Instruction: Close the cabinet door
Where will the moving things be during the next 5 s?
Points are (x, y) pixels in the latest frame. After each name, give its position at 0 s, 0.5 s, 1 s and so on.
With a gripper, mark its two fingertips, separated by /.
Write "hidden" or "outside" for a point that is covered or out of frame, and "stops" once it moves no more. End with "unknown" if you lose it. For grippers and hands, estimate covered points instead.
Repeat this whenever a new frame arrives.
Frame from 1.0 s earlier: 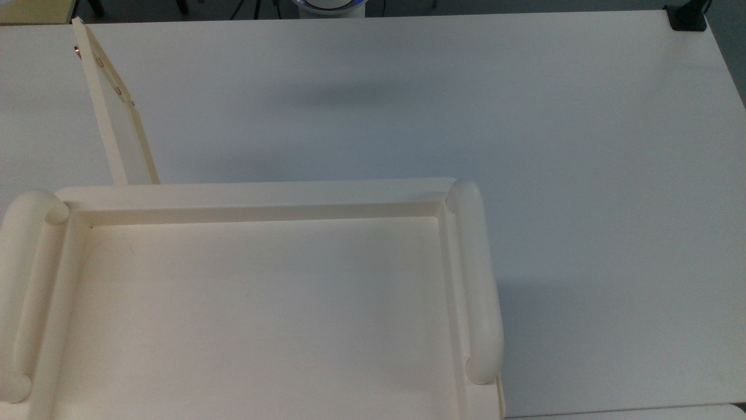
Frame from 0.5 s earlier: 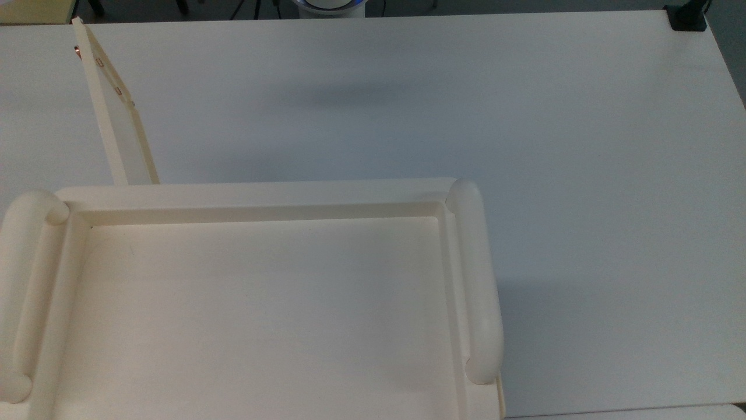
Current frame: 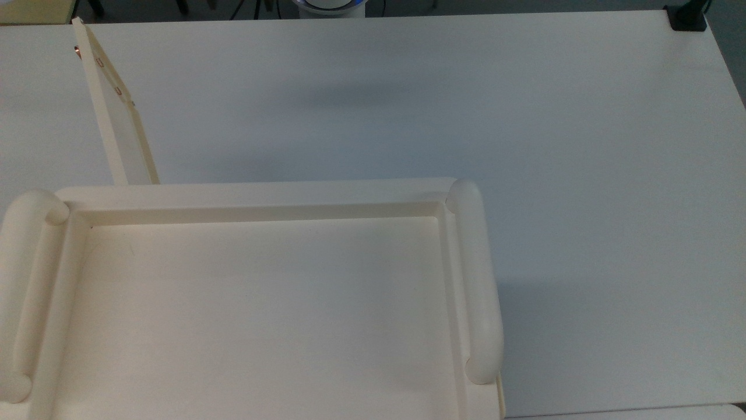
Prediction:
cream cabinet door: (126, 142) (126, 142) (126, 142) (126, 142) (126, 142) (137, 141) (188, 140) (250, 165) (274, 200) hidden hidden
gripper: (231, 19)/(279, 16) (216, 14)/(235, 11) (132, 18)/(148, 17) (32, 15)/(48, 15) (35, 70)/(49, 72) (73, 92)/(85, 93) (178, 100)/(186, 98) (268, 115)/(277, 112) (297, 171)/(306, 169) (314, 213)/(325, 211) (310, 212)/(322, 210)

